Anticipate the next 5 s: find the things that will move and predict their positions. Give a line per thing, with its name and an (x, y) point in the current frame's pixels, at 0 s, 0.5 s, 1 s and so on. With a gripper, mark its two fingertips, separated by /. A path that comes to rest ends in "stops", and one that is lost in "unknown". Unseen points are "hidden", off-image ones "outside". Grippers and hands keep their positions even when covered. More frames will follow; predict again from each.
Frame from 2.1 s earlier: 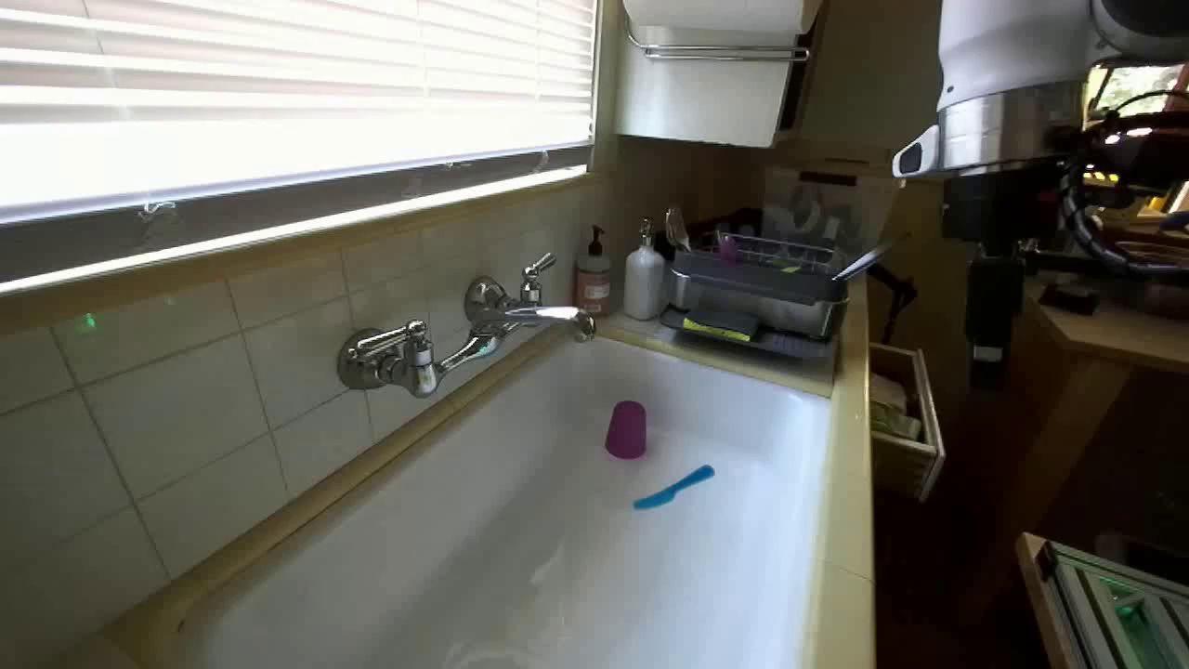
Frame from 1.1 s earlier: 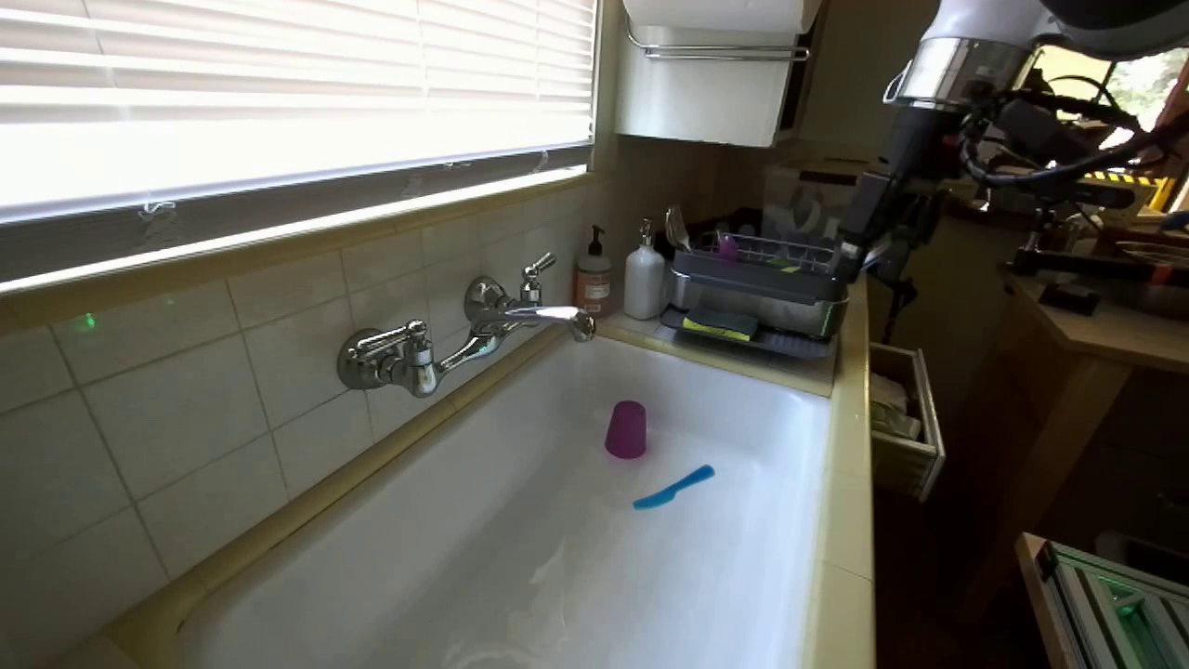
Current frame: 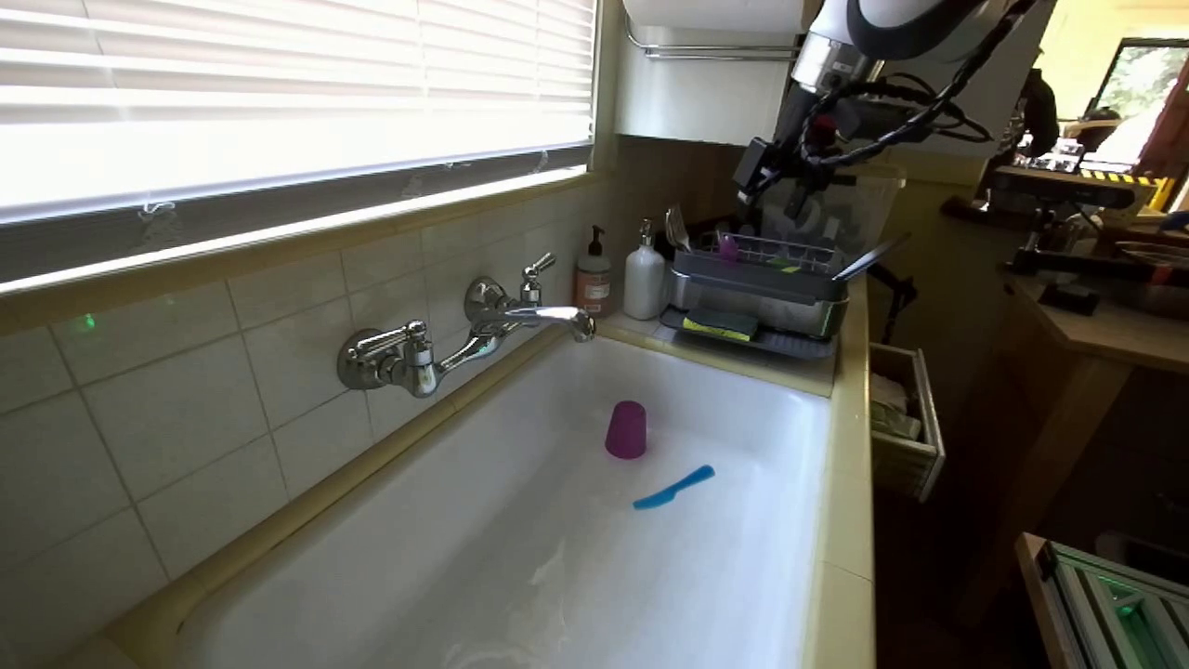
metal spoon: (736, 260) (736, 260) (736, 260) (736, 260) (736, 260) (736, 260) (736, 260) (736, 260) (738, 255) (738, 244) (735, 225)
gripper: (788, 217)/(744, 220) (785, 215)/(740, 218) (779, 208)/(731, 204) (765, 217)/(717, 211) (751, 229)/(704, 223) (742, 236)/(696, 230) (738, 251)/(698, 247) (727, 254)/(712, 252) (726, 238)/(721, 238) (726, 224)/(721, 224) (724, 193)/(719, 193)

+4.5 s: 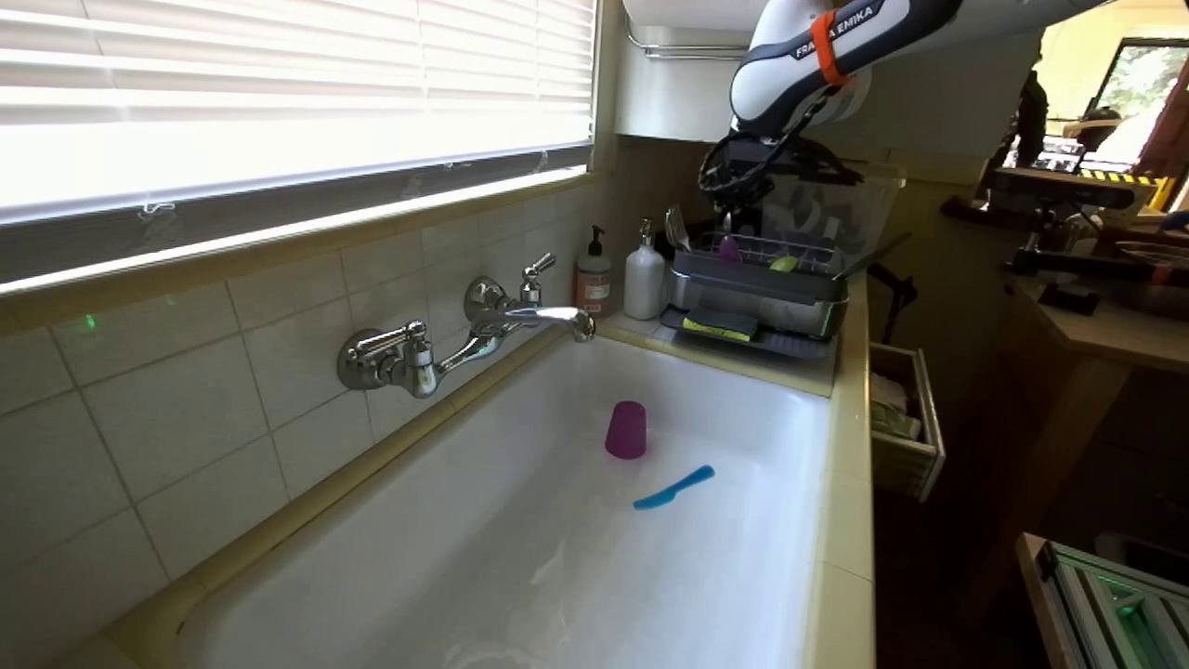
metal spoon: (738, 243) (735, 224) (731, 207) (721, 211) (707, 247) (697, 307) (694, 369) (697, 391) (693, 396) (689, 417) (686, 449)
gripper: (726, 222)/(721, 222) (723, 191)/(719, 190) (716, 169)/(711, 169) (702, 165)/(698, 165) (682, 206)/(677, 207) (662, 272)/(658, 274) (661, 329)/(658, 331) (664, 352)/(661, 354) (664, 352)/(661, 354) (649, 372)/(645, 374) (647, 420)/(645, 423)

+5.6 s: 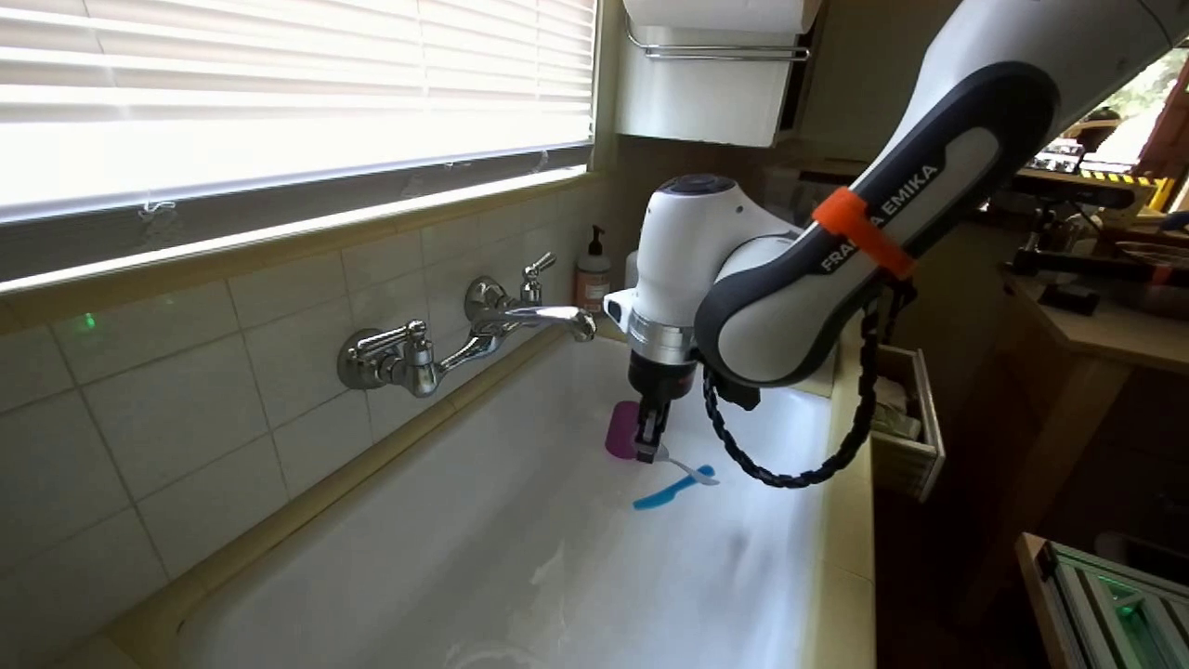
metal spoon: (682, 466) (676, 479) (670, 491) (670, 500) (665, 508) (658, 514) (652, 518) (631, 513) (605, 507) (584, 515) (571, 525)
gripper: (645, 453)/(644, 458) (641, 476)/(641, 482) (643, 491)/(643, 497) (650, 505)/(650, 511) (644, 514)/(645, 520) (637, 519)/(638, 525) (630, 528)/(631, 534) (607, 527)/(609, 533) (581, 517)/(583, 522) (555, 527)/(558, 533) (547, 541)/(550, 547)

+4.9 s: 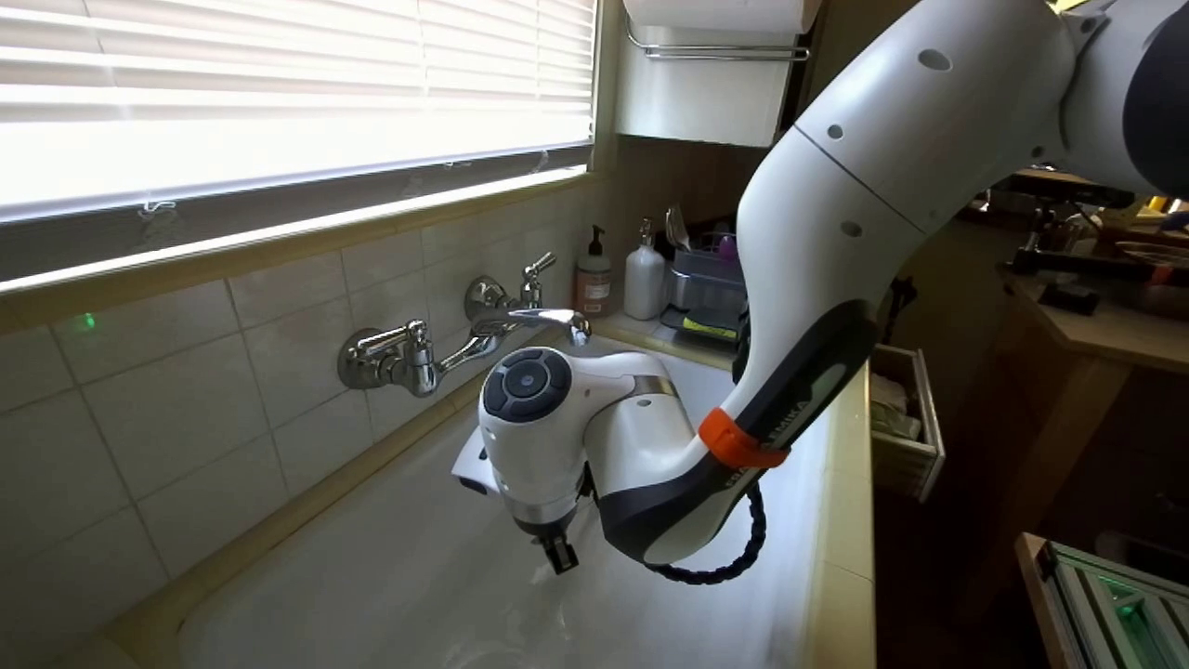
gripper: (547, 539)/(550, 545) (547, 542)/(550, 550) (546, 541)/(557, 565) (537, 533)/(558, 588) (549, 521)/(561, 586) (565, 522)/(551, 589) (607, 517)/(572, 576) (666, 514)/(626, 570) (711, 498)/(674, 557) (745, 459)/(714, 517) (755, 403)/(728, 452)

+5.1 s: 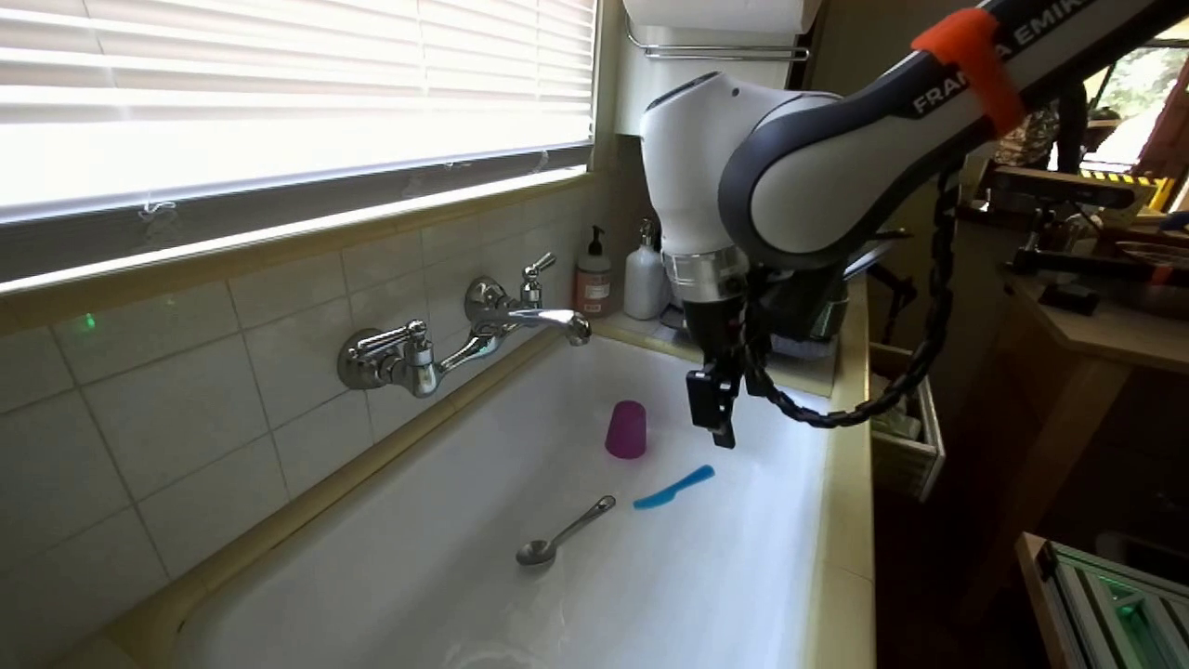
gripper: (755, 395)/(727, 442) (732, 339)/(695, 372) (681, 295)/(639, 314) (658, 290)/(613, 302) (646, 252)/(598, 258) (625, 225)/(578, 227) (597, 227)/(551, 232) (584, 236)/(540, 245) (580, 243)/(537, 256) stops

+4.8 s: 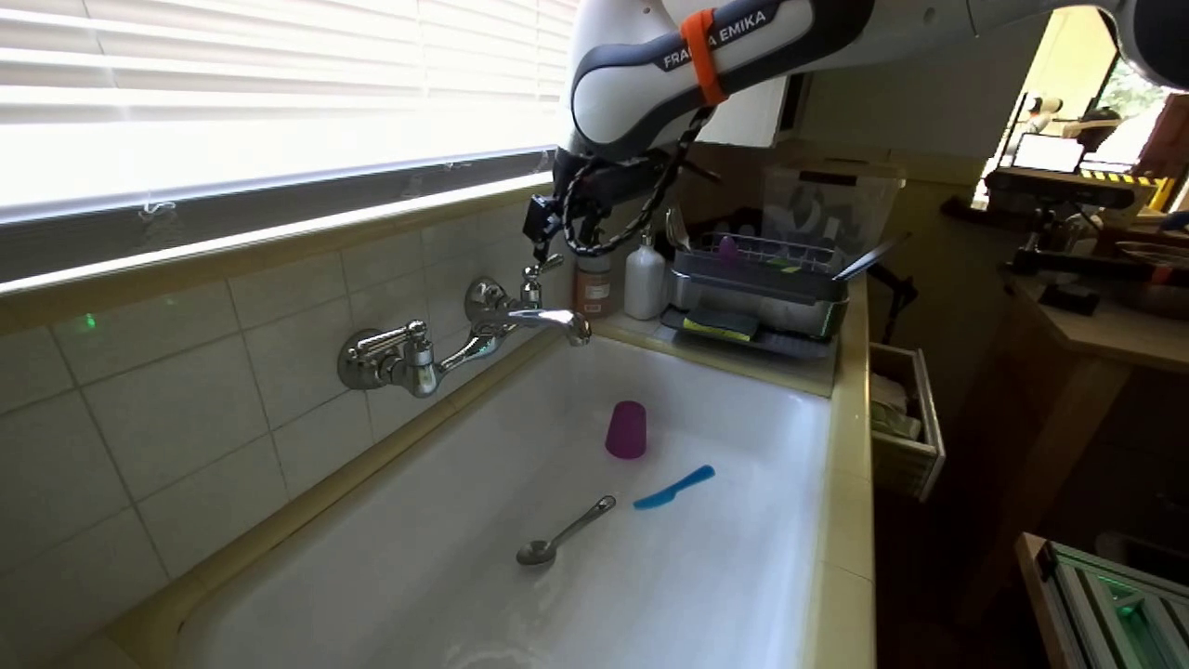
gripper: (583, 242)/(543, 259) (586, 241)/(547, 260) (586, 240)/(547, 260) (585, 238)/(548, 260) (585, 236)/(547, 257) (590, 230)/(550, 246) (613, 238)/(576, 257) (603, 254)/(565, 271) (597, 257)/(558, 273) (592, 260)/(552, 271) (590, 244)/(548, 253)

